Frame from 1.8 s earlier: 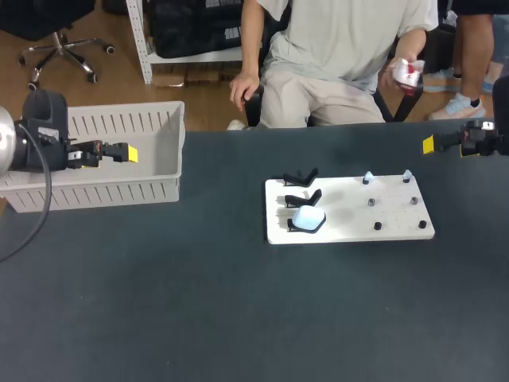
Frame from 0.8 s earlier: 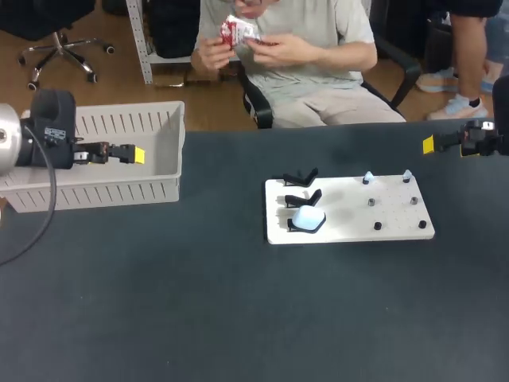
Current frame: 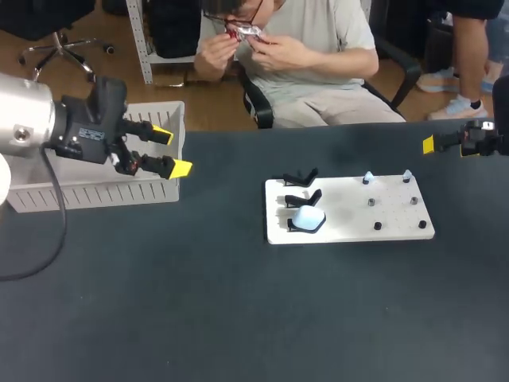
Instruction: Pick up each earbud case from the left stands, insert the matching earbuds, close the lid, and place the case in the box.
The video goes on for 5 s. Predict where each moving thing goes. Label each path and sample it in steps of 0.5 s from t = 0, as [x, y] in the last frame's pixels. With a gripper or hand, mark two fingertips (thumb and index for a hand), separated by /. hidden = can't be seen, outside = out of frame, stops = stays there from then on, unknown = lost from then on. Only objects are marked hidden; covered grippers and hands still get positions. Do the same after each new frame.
light blue earbud case: [309, 218] [309, 218] [309, 218] [309, 218] [309, 218] [309, 218] [309, 218] [309, 217] [309, 217] [309, 216] [306, 198]
red and silver snack wrapper: [244, 32] [237, 38] [222, 57] [207, 76] [195, 62] [183, 49] [204, 61] [279, 62] [368, 60] [456, 58] [475, 32]
hand on the left: [230, 36]/[238, 41] [219, 44]/[227, 49] [209, 55]/[213, 68] [199, 67]/[199, 88] [188, 53]/[188, 72] [178, 40]/[177, 57] [195, 50]/[195, 72] [274, 58]/[272, 76] [368, 66]/[363, 78] [462, 73]/[454, 80] [486, 45]/[478, 52]
hand on the right: [262, 36]/[248, 39] [250, 43]/[239, 48] [243, 62]/[233, 71] [235, 82]/[226, 95] [294, 84]/[295, 103] [353, 86]/[363, 112] [398, 97]/[424, 108] outside outside outside outside
robot's left gripper: [172, 140]/[188, 168] [217, 159]/[215, 196] [254, 176]/[250, 210] [275, 193]/[272, 228] [291, 210]/[288, 235] [297, 210]/[296, 230] [301, 211]/[301, 228] [303, 212]/[303, 227] [306, 213]/[306, 227] [308, 216]/[308, 225] [305, 204]/[305, 212]

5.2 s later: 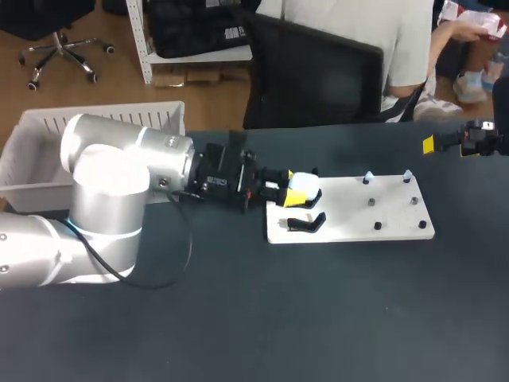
light blue earbud case: [304, 186] [294, 171] [293, 172] [296, 174] [302, 181] [307, 184] stops
red and silver snack wrapper: [472, 19] [471, 8] [463, 46] [418, 86] [344, 103] [331, 102] [356, 94] [384, 84] [387, 81] [341, 86] [273, 91]
hand on the left: [487, 31]/[479, 38] [482, 18]/[473, 26] [471, 60]/[463, 67] [415, 95]/[406, 105] [343, 97]/[326, 118] [328, 93]/[311, 119] [349, 87]/[339, 112] [374, 81]/[368, 100] [376, 81]/[368, 99] [330, 82]/[324, 102] [260, 84]/[259, 103]
hand on the right: outside outside outside [368, 41]/[377, 38] [401, 57]/[414, 61] [405, 57]/[418, 60] [396, 47]/[409, 49] [388, 41]/[401, 41] [390, 43]/[405, 43] outside outside
robot's left gripper: [306, 189]/[305, 198] [298, 170]/[297, 180] [295, 172]/[296, 182] [299, 174]/[299, 185] [306, 180]/[306, 190] [311, 184]/[311, 194] stops
robot's right gripper: [428, 150]/[462, 152] [428, 149]/[462, 152] [428, 149]/[462, 152] [412, 144]/[446, 143] [389, 170]/[419, 161] [356, 197]/[385, 183] [335, 201]/[364, 187] [318, 198]/[347, 183] [315, 194]/[345, 182] [317, 191]/[347, 180] [326, 165]/[357, 153]

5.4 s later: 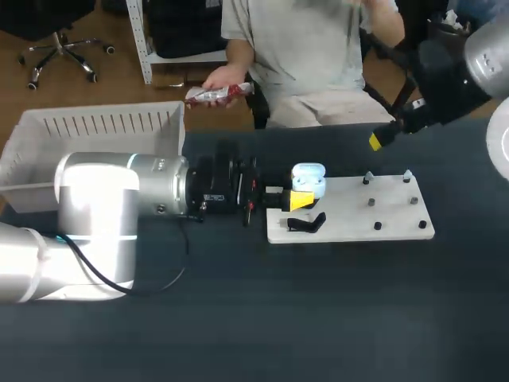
light blue earbud: [407, 175] [407, 175] [407, 175] [407, 175] [407, 175] [407, 175] hidden hidden hidden [395, 154] [365, 150]
red and silver snack wrapper: [218, 95] [229, 101] [240, 107] [232, 100] [208, 79] [209, 74] [220, 82] [238, 94] [265, 102] [313, 107] hidden
hand on the left: [204, 86]/[207, 104] [213, 95]/[217, 112] [222, 103]/[227, 119] [215, 96]/[219, 112] [196, 72]/[196, 90] [198, 67]/[198, 85] [205, 76]/[208, 94] [221, 89]/[226, 108] [245, 102]/[253, 119] [301, 105]/[293, 124] [344, 103]/[328, 124]
robot's right gripper: [376, 146]/[411, 131] [394, 172]/[431, 153] [404, 179]/[429, 169] [404, 180]/[423, 173] [400, 180]/[418, 172] [403, 181]/[419, 174] [406, 182]/[419, 175] [408, 180]/[418, 176] [409, 179]/[416, 175] [401, 165]/[409, 162] [364, 148]/[374, 146]

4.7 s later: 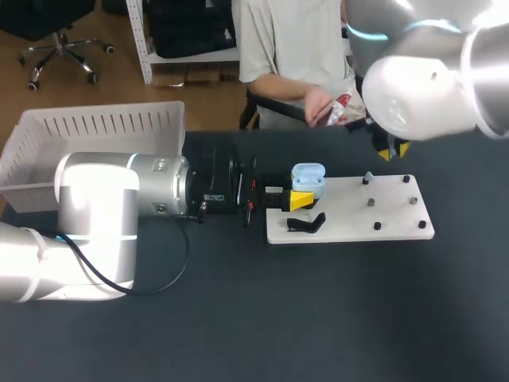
light blue earbud: [395, 154] [343, 152] [322, 157] [323, 162] [323, 167] [323, 171] [318, 171] stops
red and silver snack wrapper: [336, 109] [356, 113] [328, 107] [280, 98] [239, 88] [224, 77] [216, 71] [221, 70] [236, 71] [247, 92] [256, 108]
hand on the left: [331, 103]/[311, 125] [344, 106]/[331, 123] [314, 104]/[309, 118] [265, 95]/[266, 112] [222, 85]/[228, 104] [209, 71]/[211, 91] [204, 64]/[204, 84] [209, 62]/[210, 82] [223, 63]/[225, 84] [231, 86]/[237, 104] [240, 104]/[247, 120]
hand on the right: outside [374, 72]/[385, 78] [369, 70]/[379, 78] [362, 68]/[370, 79] [356, 68]/[363, 80] [361, 74]/[364, 87] [365, 78]/[364, 92] outside outside [378, 116]/[387, 121] [399, 99]/[411, 103]
robot's right gripper: [390, 156]/[399, 153] [342, 151]/[352, 148] [309, 171]/[320, 168] [309, 172]/[320, 169] [325, 168]/[336, 169] [323, 175]/[334, 176] [316, 179]/[326, 180] [313, 173]/[324, 174] [316, 175]/[326, 176] stops

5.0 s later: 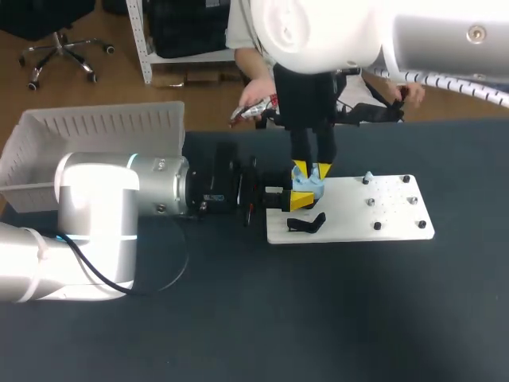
hand on the left: [240, 104]/[247, 120] [238, 100]/[246, 115] [233, 97]/[241, 113] stops
hand on the right: [399, 99]/[411, 103] [383, 97]/[399, 103] [376, 104]/[397, 107] outside outside outside outside outside outside outside outside
robot's right gripper: [315, 177]/[325, 179] [317, 180]/[326, 181] [308, 181]/[328, 183] [319, 161]/[366, 165] [364, 146]/[400, 147] [379, 158]/[408, 154] [372, 166]/[402, 163] [366, 171]/[387, 173] [363, 175]/[381, 178] [362, 181]/[380, 182] [364, 180]/[381, 182]

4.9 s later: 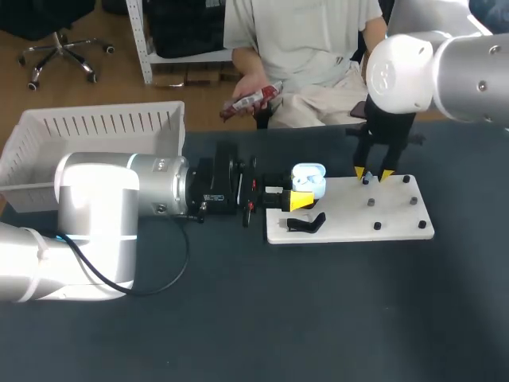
light blue earbud: [368, 177] [368, 177] [371, 177] [374, 166] [386, 138] [375, 129] [330, 154] [323, 156] [315, 158] [308, 161] [303, 167]
red and silver snack wrapper: [251, 100] [252, 103] [258, 100] [256, 99] [258, 98] [259, 97] [251, 95] [238, 83] [224, 71] [211, 58] [220, 64]
hand on the left: [232, 97]/[240, 115] [234, 99]/[242, 116] [238, 97]/[247, 115] [237, 95]/[245, 114] [238, 95]/[247, 113] [240, 94]/[248, 112] [233, 92]/[241, 111] [223, 77]/[227, 97] [212, 63]/[213, 83] [202, 49]/[199, 68] [215, 53]/[213, 75]
hand on the right: outside outside outside outside outside [383, 95]/[391, 100] [394, 107]/[407, 116] outside outside outside outside
robot's right gripper: [363, 178]/[380, 180] [366, 180]/[380, 181] [370, 180]/[377, 181] [370, 171]/[377, 172] [388, 141]/[396, 140] [373, 140]/[384, 139] [327, 161]/[338, 159] [306, 172]/[317, 169] [309, 163]/[319, 160] [306, 167]/[315, 163] [301, 174]/[310, 169]

